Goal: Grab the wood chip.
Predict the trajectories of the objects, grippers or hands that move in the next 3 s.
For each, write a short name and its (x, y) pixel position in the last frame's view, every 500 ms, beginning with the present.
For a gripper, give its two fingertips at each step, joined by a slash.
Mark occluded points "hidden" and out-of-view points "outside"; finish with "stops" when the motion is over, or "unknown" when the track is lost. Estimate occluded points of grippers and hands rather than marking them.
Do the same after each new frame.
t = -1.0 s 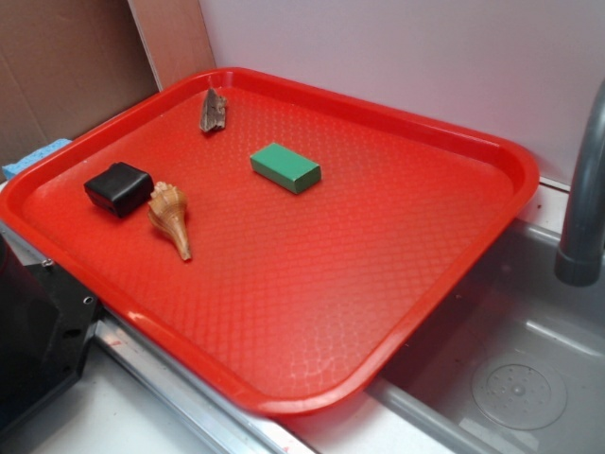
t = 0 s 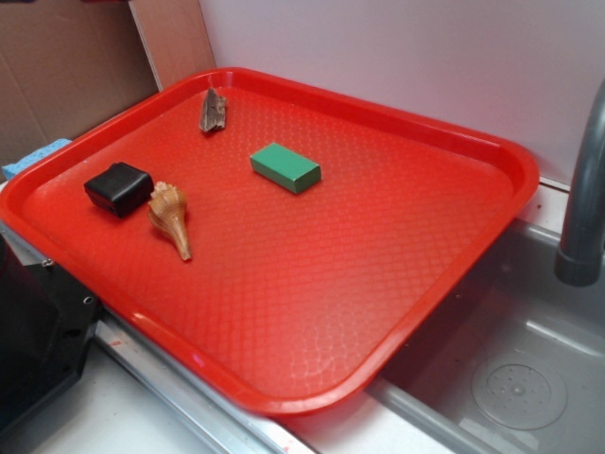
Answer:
brown wood chip: (214, 112) (214, 112) (214, 112) (214, 112) (215, 112) (208, 107) (208, 82)
robot's right gripper: outside (102, 25)/(178, 20) (145, 76)/(210, 70) (183, 109)/(241, 101) (202, 110)/(240, 105) (199, 110)/(231, 108) (201, 80)/(239, 81)

